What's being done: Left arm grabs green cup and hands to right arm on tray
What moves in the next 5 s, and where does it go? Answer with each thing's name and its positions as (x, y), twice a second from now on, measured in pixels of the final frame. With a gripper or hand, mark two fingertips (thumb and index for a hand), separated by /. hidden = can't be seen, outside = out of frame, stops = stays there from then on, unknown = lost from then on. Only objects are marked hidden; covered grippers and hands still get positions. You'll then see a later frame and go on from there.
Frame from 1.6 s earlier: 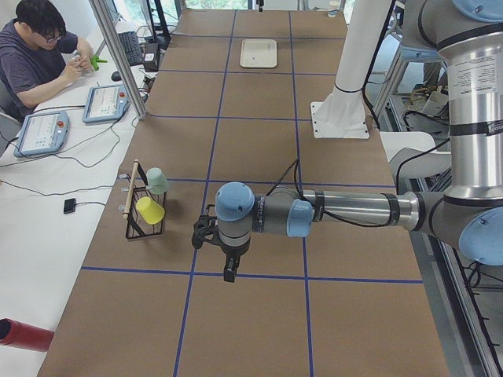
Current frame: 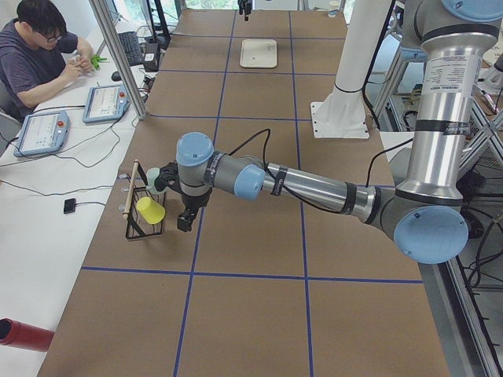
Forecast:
pale green cup: (157, 181) (157, 181) (157, 181) (157, 181) (157, 181) (157, 181) (157, 181) (157, 179) (157, 173) (157, 167) (157, 160)
robot's left gripper: (188, 228)/(203, 205) (167, 182)/(180, 162) (150, 168)/(162, 151) (143, 174)/(154, 159) (145, 181)/(155, 165) (147, 182)/(158, 167) (149, 182)/(159, 167) (150, 182)/(159, 167) (152, 180)/(159, 169) (152, 171)/(160, 159) (150, 161)/(157, 149)
robot's right gripper: (243, 17)/(238, 10) (235, 22)/(230, 17) stops

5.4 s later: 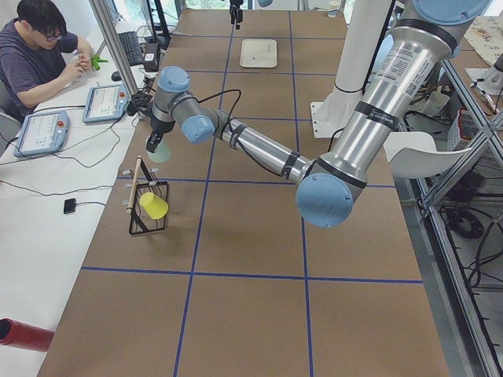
pale green cup: (158, 150) (169, 134) (180, 118) hidden hidden hidden (258, 32) (259, 34) (261, 35) stops
human hand on the left: (78, 61)/(83, 66) (81, 62)/(88, 66) (85, 64)/(92, 66) (85, 64)/(93, 66) (85, 64)/(93, 67) (86, 64)/(93, 67) (86, 64)/(94, 68) stops
human hand on the right: (80, 59)/(79, 64) (82, 60)/(83, 66) (83, 60)/(88, 67) (83, 60)/(88, 67) (83, 60)/(89, 67) (83, 60)/(89, 68) (83, 61)/(89, 68) (83, 61)/(87, 68) stops
robot's left gripper: (153, 150)/(160, 137) (160, 139)/(163, 124) (178, 126)/(178, 110) (210, 105)/(209, 89) (237, 88)/(236, 72) (254, 67)/(250, 51) (255, 47)/(249, 31) (255, 48)/(249, 32) (258, 50)/(252, 34) stops
robot's right gripper: (235, 25)/(230, 20) (230, 27)/(227, 23) (222, 32)/(224, 32) (222, 35)/(225, 41) (235, 26)/(236, 39) (250, 15)/(250, 34) (260, 12)/(260, 33) (263, 11)/(263, 32) (261, 15)/(261, 35) (259, 15)/(259, 35) (256, 13)/(256, 33)

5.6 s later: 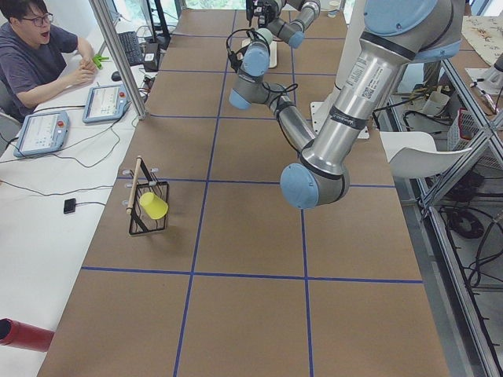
pale green cup: (264, 37) (264, 37) (265, 37) (265, 37) (265, 37) (265, 36) (260, 38) (248, 46) (236, 53) (238, 52) (249, 46)
robot's left gripper: (261, 52)/(255, 36) (262, 52)/(255, 37) (263, 51)/(256, 35) (263, 51)/(257, 35) (263, 51)/(256, 36) (263, 56)/(256, 35) (263, 61)/(256, 38) (258, 79)/(253, 57) (242, 110)/(239, 89) (231, 152)/(233, 131) (223, 196)/(231, 176)
robot's right gripper: (255, 14)/(255, 33) (254, 15)/(254, 35) (254, 17)/(254, 36) (256, 22)/(257, 35) (260, 29)/(260, 33) (262, 29)/(262, 30) (258, 30)/(258, 31) (240, 43)/(240, 44) (229, 51)/(229, 51) (234, 42)/(234, 42) (246, 39)/(246, 38)

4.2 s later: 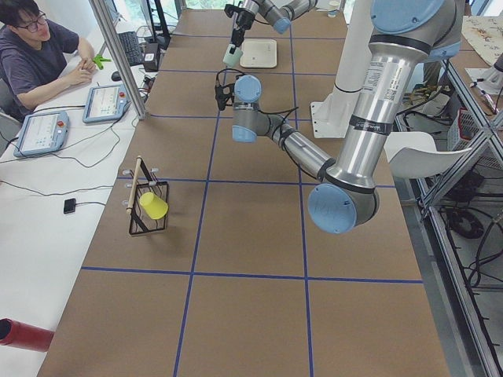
pale green cup: (232, 56) (242, 50) (252, 44) (260, 40) (258, 44) (257, 47) stops
robot's left gripper: (237, 125)/(235, 103) (228, 168)/(232, 146) (223, 210)/(233, 190) (223, 232)/(236, 212) (221, 241)/(235, 220) (220, 241)/(234, 220) (220, 244)/(233, 222) (222, 272)/(233, 245) (231, 281)/(239, 252) (235, 277)/(243, 249) (235, 274)/(244, 245)
robot's right gripper: (229, 49)/(229, 49) (238, 41)/(238, 41) (251, 38)/(251, 37) (262, 41)/(262, 41) (259, 43)/(258, 42) (253, 44)/(251, 38) (247, 32)/(245, 23) (245, 14)/(241, 5) (251, 6)/outside (258, 5)/outside (261, 3)/outside

